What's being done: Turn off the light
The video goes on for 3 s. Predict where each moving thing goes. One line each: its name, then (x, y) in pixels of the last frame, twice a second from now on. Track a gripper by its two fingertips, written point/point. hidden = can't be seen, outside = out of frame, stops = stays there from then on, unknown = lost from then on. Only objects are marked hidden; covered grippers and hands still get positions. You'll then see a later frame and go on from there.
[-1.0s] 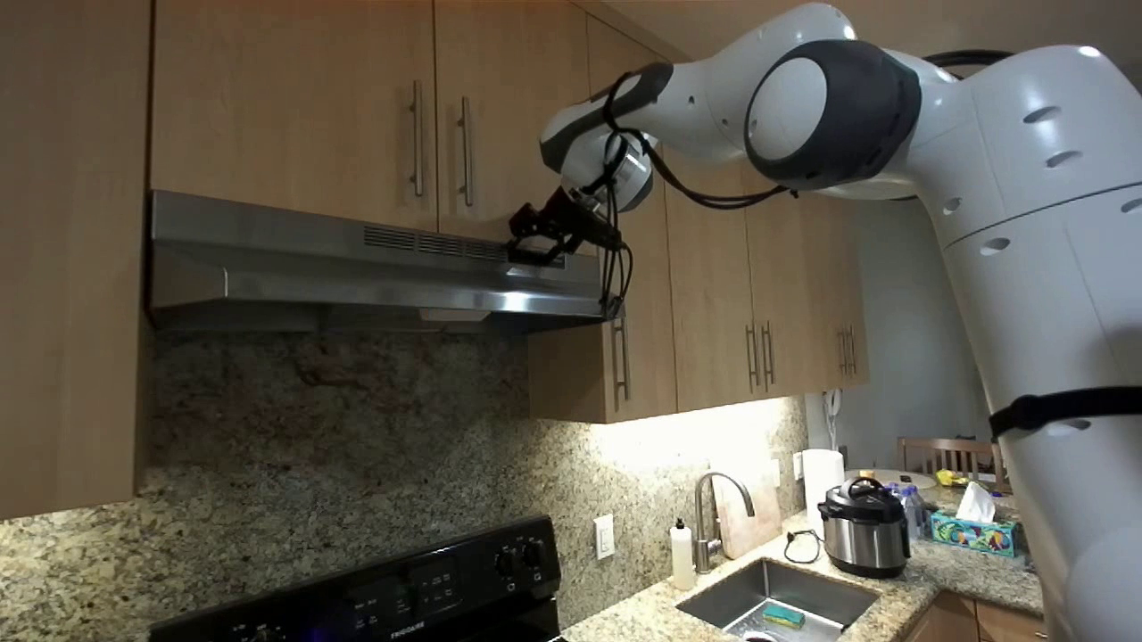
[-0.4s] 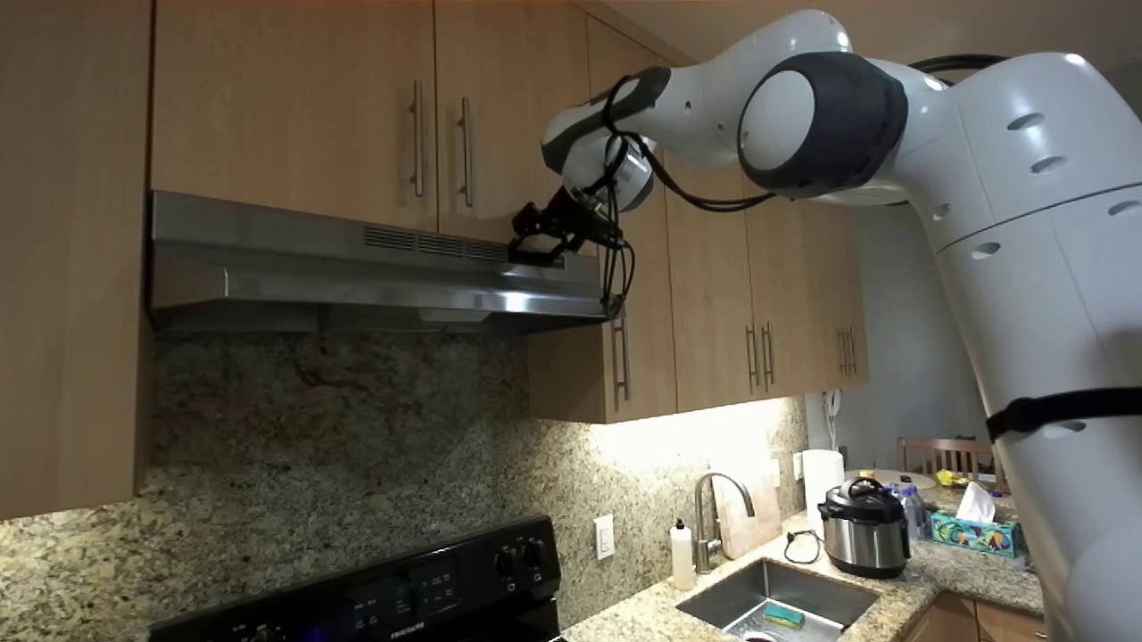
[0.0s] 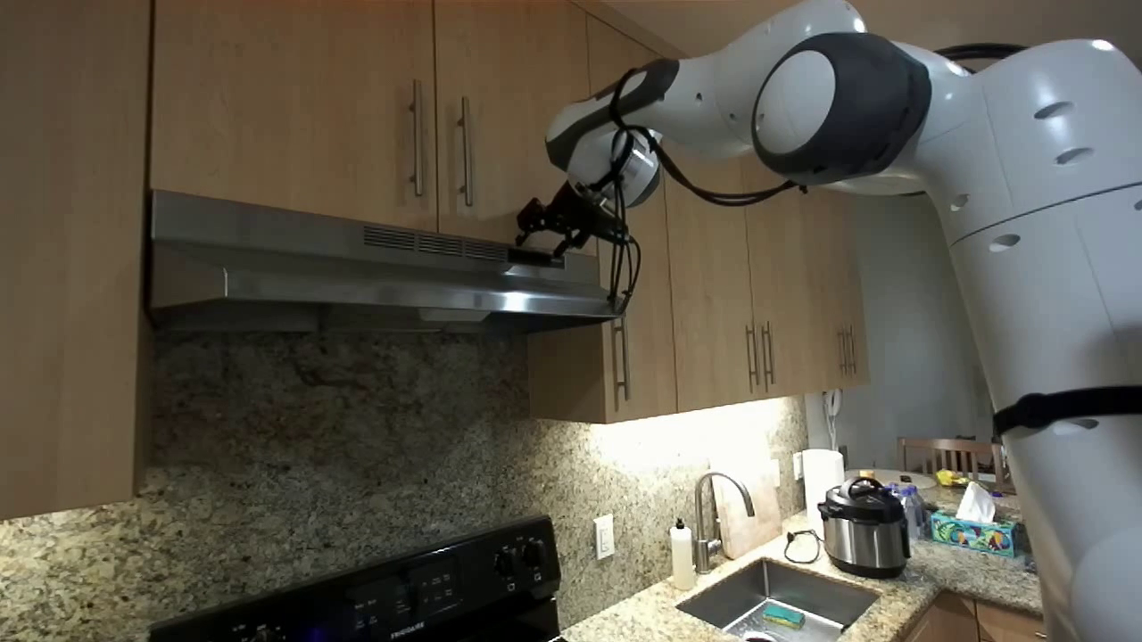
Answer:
gripper: (554, 256)/(519, 244) (573, 259)/(534, 250) (572, 277)/(528, 271) (592, 290)/(542, 286) (627, 317)/(577, 316) (658, 348)/(616, 352) (649, 371)/(617, 375)

